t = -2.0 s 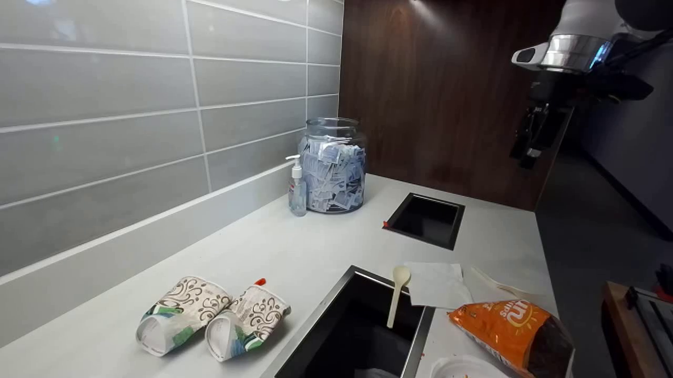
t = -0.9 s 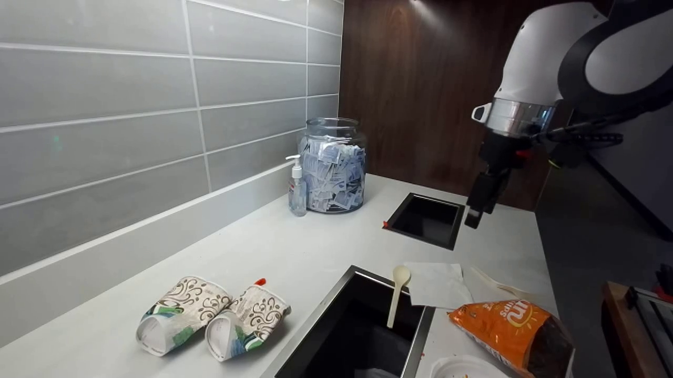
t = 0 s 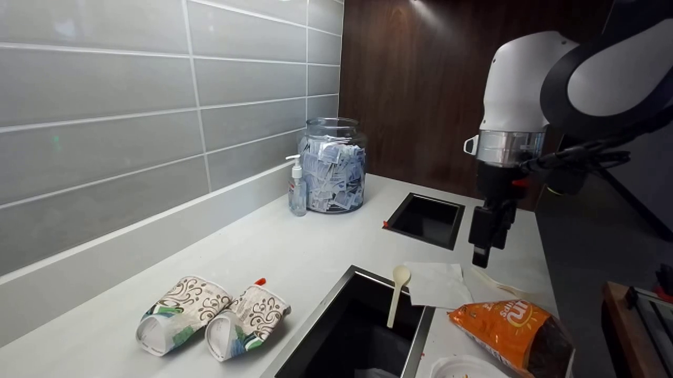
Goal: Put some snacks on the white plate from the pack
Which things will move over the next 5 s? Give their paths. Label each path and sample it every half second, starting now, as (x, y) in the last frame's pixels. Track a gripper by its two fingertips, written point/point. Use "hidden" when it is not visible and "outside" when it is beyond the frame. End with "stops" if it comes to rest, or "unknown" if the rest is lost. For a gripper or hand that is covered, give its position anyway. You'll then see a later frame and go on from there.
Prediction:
orange Sun Chips snack bag: (517, 336) (517, 336) (517, 336) (517, 336) (516, 339) (507, 338) (490, 323) (470, 302) (469, 307) (475, 323) (477, 331)
gripper: (496, 247)/(480, 265) (504, 268)/(480, 285) (507, 275)/(476, 288) (530, 288)/(495, 302) (530, 307)/(502, 318) (514, 317)/(508, 319) (494, 299)/(494, 299) (471, 275)/(471, 275) (471, 279)/(471, 279) (478, 300)/(478, 300) (480, 303)/(480, 303)

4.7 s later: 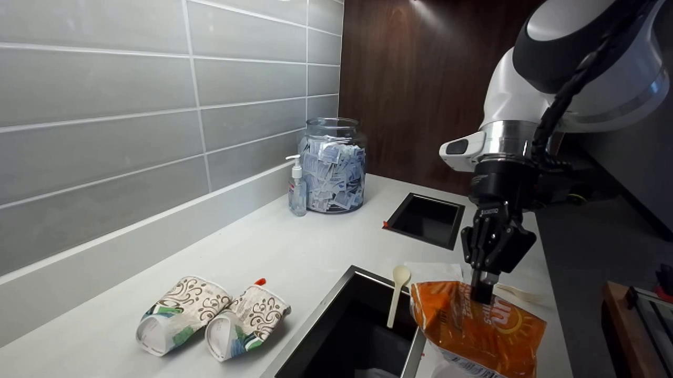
orange Sun Chips snack bag: (478, 330) (475, 332) (471, 336) (466, 339) (467, 336) (480, 335) (495, 336) (509, 337) (500, 330) (492, 327) (484, 324)
gripper: (480, 303)/(481, 303) (480, 306)/(481, 306) (482, 310)/(482, 310) (484, 316)/(485, 316) (489, 312)/(489, 312) (500, 310)/(501, 310) (511, 315)/(512, 315) (531, 315)/(532, 315) (520, 308)/(521, 308) (509, 305)/(509, 305) (505, 304)/(506, 304)

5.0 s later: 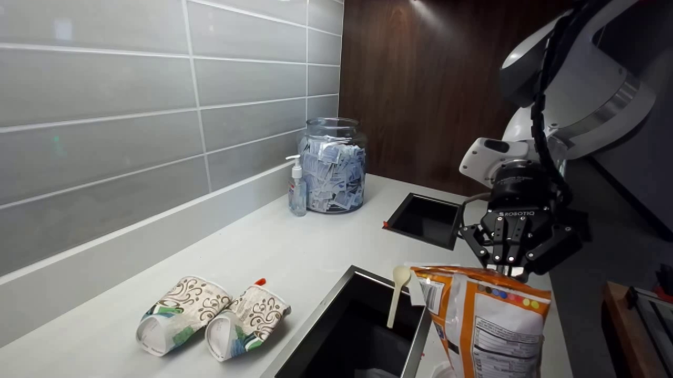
orange Sun Chips snack bag: (484, 324) (482, 324) (488, 322) (477, 313) (474, 303) (480, 295) (487, 288) (482, 264) (479, 244) (488, 245) (492, 258)
gripper: (505, 304)/(506, 304) (502, 303)/(503, 303) (507, 302)/(508, 302) (499, 284)/(499, 284) (489, 272)/(490, 272) (491, 262)/(492, 262) (495, 258)/(495, 258) (482, 241)/(482, 242) (478, 220)/(478, 220) (489, 225)/(490, 225) (495, 240)/(495, 240)

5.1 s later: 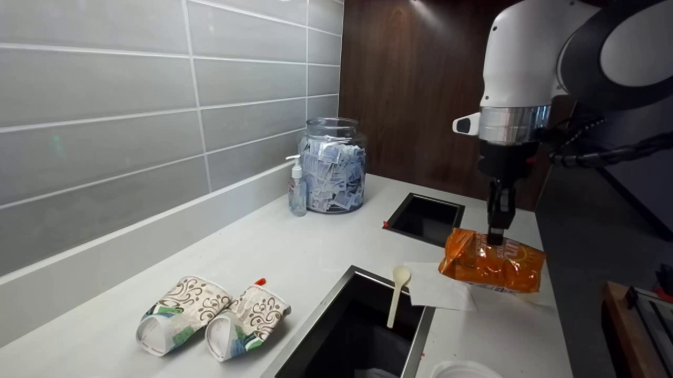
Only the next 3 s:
orange Sun Chips snack bag: (492, 261) (491, 265) (489, 261) (486, 269) (483, 278) stops
gripper: (493, 243)/(493, 243) (492, 246)/(493, 251) (492, 236)/(494, 255) (486, 234)/(495, 262) (482, 235)/(494, 264) (483, 222)/(494, 252) (498, 197)/(515, 227)

